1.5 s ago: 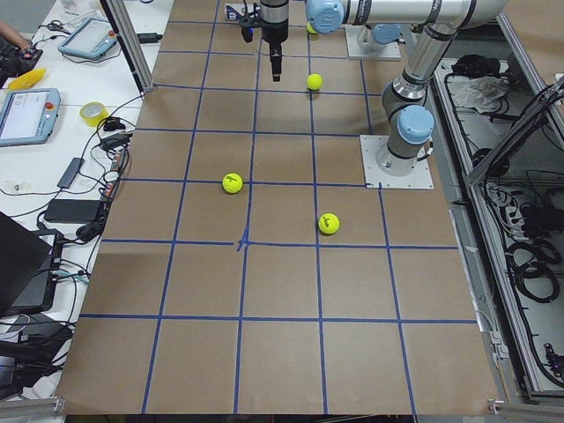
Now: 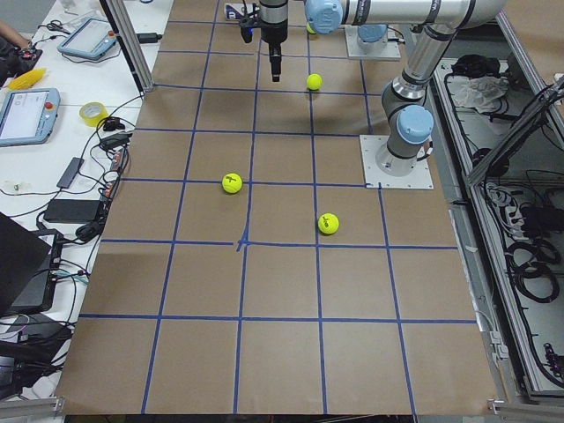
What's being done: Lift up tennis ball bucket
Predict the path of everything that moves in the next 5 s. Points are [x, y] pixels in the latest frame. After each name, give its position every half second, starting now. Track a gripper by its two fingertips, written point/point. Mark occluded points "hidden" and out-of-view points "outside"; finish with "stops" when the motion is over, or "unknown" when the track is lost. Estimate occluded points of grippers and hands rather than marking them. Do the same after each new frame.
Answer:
robot's right gripper: outside outside [224, 10]/[229, 1] [226, 21]/[229, 12] [228, 22]/[229, 13] [229, 19]/[230, 10] [230, 21]/[230, 12] [230, 22]/[230, 13] [231, 16]/[231, 9] [227, 10]/[225, 2] [231, 30]/[224, 22]

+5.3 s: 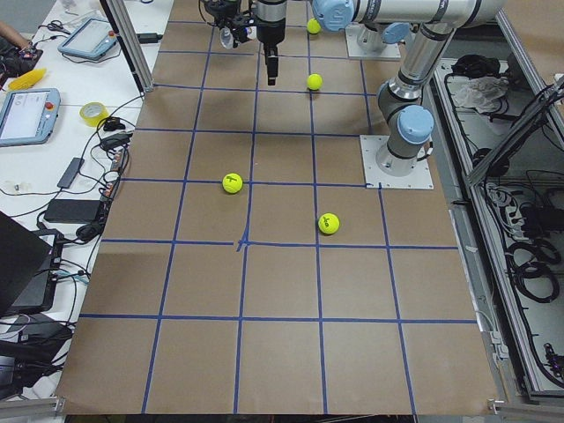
clear tennis ball can: [240, 34] [245, 62] [248, 83] [248, 90] [248, 96] stops
robot's left gripper: [272, 85]/[269, 67] [271, 96]/[269, 76] [274, 101]/[272, 81] [276, 102]/[274, 82] [276, 103]/[274, 83] [276, 103]/[273, 82] [263, 106]/[261, 82] [253, 114]/[251, 90] stops
robot's right gripper: [236, 46]/[225, 38] [247, 76]/[231, 70] [259, 102]/[242, 99] [261, 109]/[244, 107] [256, 101]/[235, 96] [240, 50]/[220, 42] [245, 3]/outside outside outside outside outside

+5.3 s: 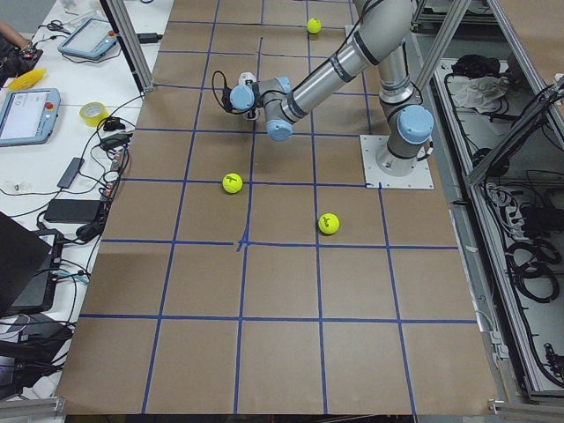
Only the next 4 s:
clear tennis ball can: [248, 97] [237, 93] [225, 88] [213, 84] [216, 88] [220, 92] stops
robot's left gripper: [254, 108]/[253, 92] [240, 91]/[239, 86] [213, 65]/[212, 64] [210, 67]/[210, 65] [216, 74]/[217, 73] [219, 77]/[220, 74] [218, 68]/[222, 53] [226, 59]/[228, 42] [245, 70]/[244, 52]

